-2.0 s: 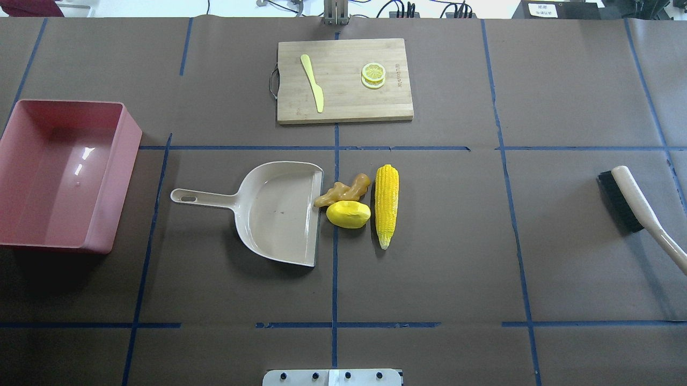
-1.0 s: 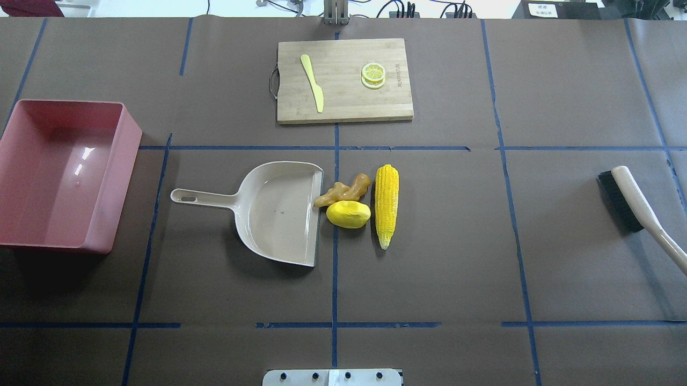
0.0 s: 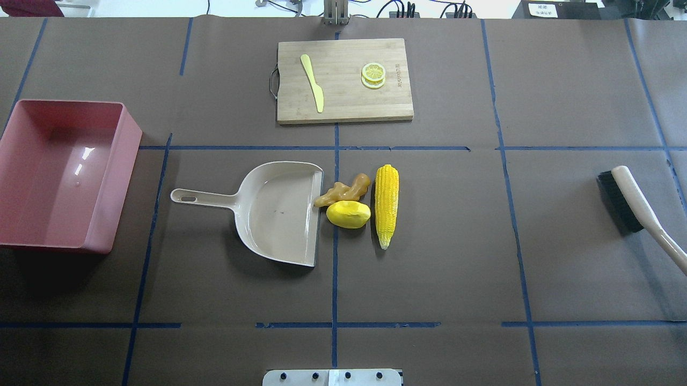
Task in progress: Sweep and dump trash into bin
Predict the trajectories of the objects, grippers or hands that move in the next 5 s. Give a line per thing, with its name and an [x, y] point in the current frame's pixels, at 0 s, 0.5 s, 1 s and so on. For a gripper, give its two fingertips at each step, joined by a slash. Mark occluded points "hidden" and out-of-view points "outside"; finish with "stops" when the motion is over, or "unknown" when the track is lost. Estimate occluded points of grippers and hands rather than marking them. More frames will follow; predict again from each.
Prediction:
white hand brush with black bristles: [640, 211] [640, 211] [640, 211] [640, 211] [640, 211] [640, 211] [632, 212] [611, 209] [595, 210] [588, 213] [570, 213]
robot's left gripper: outside outside [33, 161]/[60, 187] [84, 162]/[109, 193] [101, 166]/[124, 198] [103, 167]/[125, 199] [117, 175]/[137, 208] [156, 190]/[173, 226] [191, 187]/[196, 229] [200, 174]/[198, 215] [205, 179]/[202, 217]
robot's right gripper: outside outside outside [680, 238]/outside [670, 256]/outside [659, 262]/outside [653, 261]/[663, 258] [630, 257]/[640, 254] [610, 261]/[620, 258] [603, 264]/[613, 262] [582, 264]/[593, 262]

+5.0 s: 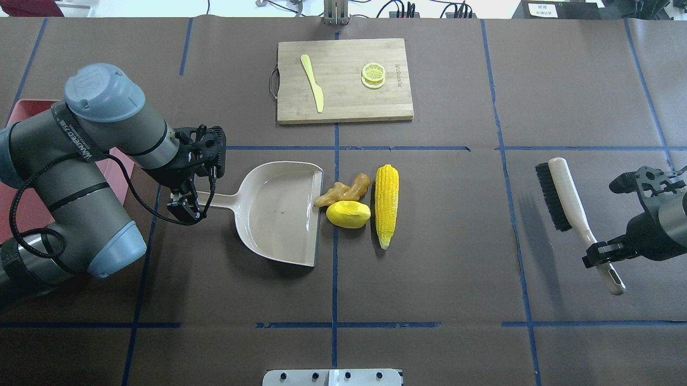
white hand brush with black bristles: [571, 213] [548, 216] [519, 223] [497, 226] [475, 229] [453, 231] [448, 232] [433, 230] [420, 227] [409, 224] [391, 220]
yellow corn cob: [386, 204] [386, 204] [386, 204] [386, 204] [386, 204] [386, 204] [386, 204] [386, 204] [385, 203] [382, 203] [368, 199]
robot's left gripper: [205, 179]/[202, 217] [214, 183]/[210, 220] [218, 183]/[214, 219] [219, 184]/[215, 220] [219, 187]/[216, 221] [219, 196]/[217, 218] [220, 201]/[218, 214] [222, 199]/[221, 212] stops
robot's right gripper: [583, 264]/[594, 262] [559, 267]/[570, 266] [525, 275]/[537, 274] [470, 270]/[483, 270] [454, 277]/[467, 276] [450, 281]/[463, 281] [444, 282]/[457, 282] [430, 279]/[442, 279] [419, 276]/[431, 276] [409, 274]/[422, 275] [384, 267]/[397, 268]

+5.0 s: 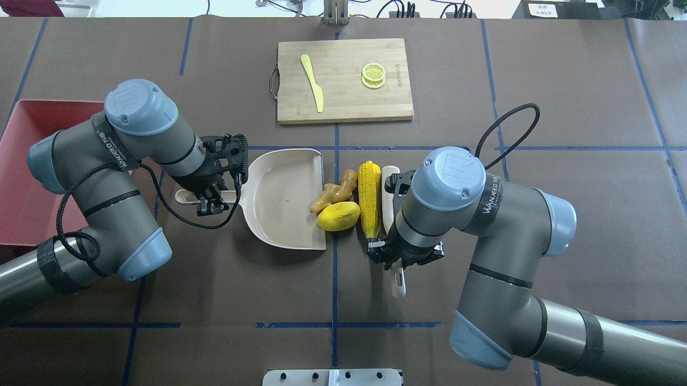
white hand brush with black bristles: [392, 220] [368, 214] [346, 211] [333, 210] [346, 197] [383, 203] [400, 212] [387, 214] [363, 210] [341, 205] [319, 201]
yellow corn cob: [369, 199] [349, 195] [339, 197] [341, 200] [350, 200] [356, 200] [357, 200] [354, 200] [347, 198] [324, 195] [302, 193]
brown ginger root: [336, 191] [320, 190] [316, 188] [313, 189] [316, 189] [318, 189] [318, 189] [318, 189] [317, 189] [303, 188] [278, 189]
yellow lemon-like toy: [338, 217] [328, 221] [317, 221] [303, 220] [302, 223] [302, 224] [303, 224] [303, 224] [303, 224] [298, 223] [279, 221]
robot's right gripper: [385, 268]/[398, 268] [360, 261]/[373, 262] [335, 258]/[348, 259] [321, 257]/[334, 259] [329, 244]/[342, 246] [376, 250]/[389, 252] [394, 266]/[407, 269] [376, 263]/[388, 265] [350, 257]/[362, 260] [330, 252]/[342, 254] [306, 246]/[318, 249]

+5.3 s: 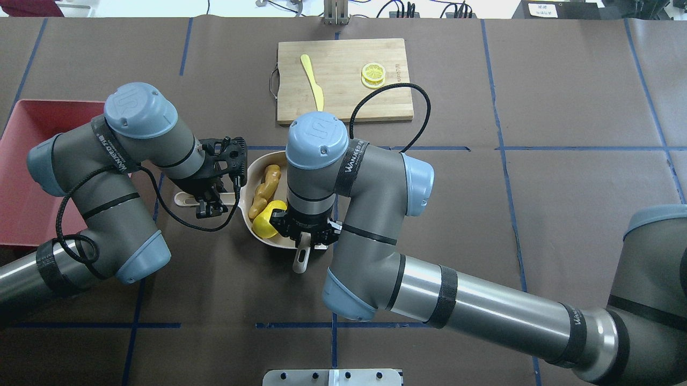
beige dustpan: [276, 198] [276, 198] [275, 199] [275, 200] [274, 200] [272, 200] [274, 201] [275, 199] [266, 180] [202, 144] [120, 111]
white hand brush with black bristles: [307, 199] [302, 206] [305, 202] [312, 191] [310, 184] [311, 182] [337, 185] [368, 187] [412, 186] [446, 173] [475, 166]
yellow corn cob: [291, 192] [288, 193] [291, 195] [298, 196] [299, 196] [299, 196] [302, 196] [303, 192] [294, 171] [225, 136] [142, 103]
brown ginger root: [265, 190] [265, 189] [267, 190] [270, 192] [269, 192] [268, 192] [271, 192] [271, 190] [261, 174] [193, 145] [109, 116]
yellow lemon-like toy: [269, 220] [268, 220] [270, 223] [275, 228] [281, 229] [280, 230] [283, 231] [285, 229] [278, 210] [215, 177] [137, 144]
robot's left gripper: [224, 199]/[223, 212] [224, 199]/[224, 212] [224, 200]/[223, 213] [223, 200]/[222, 213] [222, 199]/[221, 213] [221, 199]/[220, 213] [223, 203]/[222, 217] [225, 202]/[225, 215] [211, 188]/[212, 202] [149, 161]/[152, 175] [57, 132]/[60, 145]
robot's right gripper: [297, 247]/[309, 249] [289, 254]/[301, 256] [296, 251]/[309, 253] [303, 243]/[315, 246] [301, 236]/[313, 239] [301, 233]/[314, 236] [309, 232]/[321, 235] [353, 242]/[367, 246] [393, 238]/[406, 242] [430, 222]/[443, 226] [461, 213]/[473, 216]

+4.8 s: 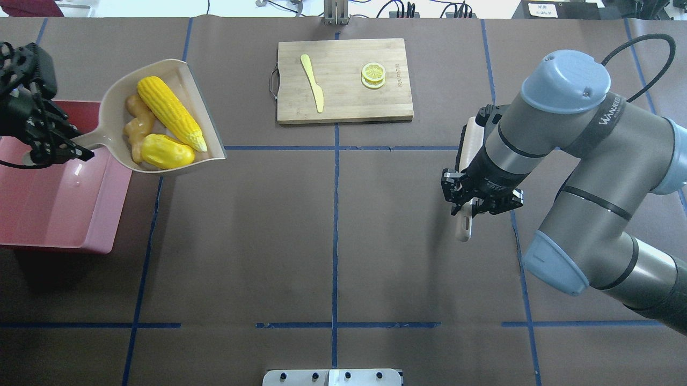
beige dustpan: [151, 119] [63, 98] [23, 103] [3, 116] [0, 133] [0, 139] [4, 129] [55, 118] [147, 137] [226, 182] [253, 204]
white hand brush with black bristles: [470, 166] [483, 165] [486, 164] [486, 164] [487, 164] [489, 163] [495, 162] [514, 167] [533, 172] [541, 173] [541, 173]
yellow corn cob: [172, 112] [85, 91] [37, 97] [14, 126] [49, 157] [94, 157] [113, 154] [113, 154] hidden [113, 154] hidden
brown ginger root: [140, 124] [53, 104] [3, 110] hidden [0, 137] [46, 183] [72, 208] [72, 208] [72, 208] hidden [72, 208]
yellow lemon-like toy: [166, 152] [83, 132] [33, 138] [4, 156] [0, 173] [48, 212] [73, 233] [74, 232] [74, 232] hidden hidden
robot's left gripper: [88, 144]/[91, 157] outside outside outside outside outside outside outside [87, 122]/[83, 138] [171, 171]/[168, 185] [199, 194]/[196, 208]
robot's right gripper: [452, 214]/[465, 218] [467, 211]/[480, 214] [470, 211]/[483, 214] [470, 211]/[483, 214] [471, 211]/[483, 214] [473, 210]/[485, 213] [480, 210]/[493, 213] [499, 215]/[512, 218] [527, 221]/[540, 223] stops

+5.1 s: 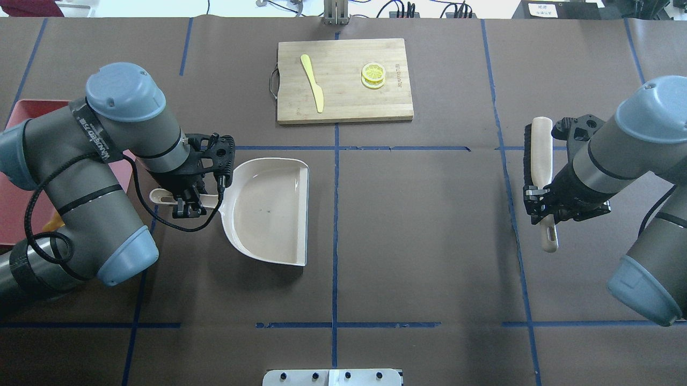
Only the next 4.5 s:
beige dustpan: [259, 209] [266, 222] stops
white hand brush with black bristles: [541, 173] [547, 176] [570, 186] [605, 205] [616, 213] [623, 218] [628, 223] [628, 224] [623, 227] [619, 228]
robot's left gripper: [203, 200]/[201, 214] [213, 213]/[211, 228] [213, 200]/[209, 232] [178, 150]/[177, 190] [104, 102]/[112, 141] [86, 92]/[96, 132] [68, 83]/[81, 123] [66, 82]/[78, 121] [65, 81]/[78, 120] [57, 76]/[71, 115]
robot's right gripper: [532, 222]/[545, 224] [537, 225]/[551, 227] [569, 235]/[583, 236] [610, 255]/[624, 255] [628, 266]/[641, 265] [634, 269]/[647, 269] [634, 270]/[647, 270] [635, 271]/[648, 272] [629, 270]/[656, 271] [628, 256]/[672, 260]

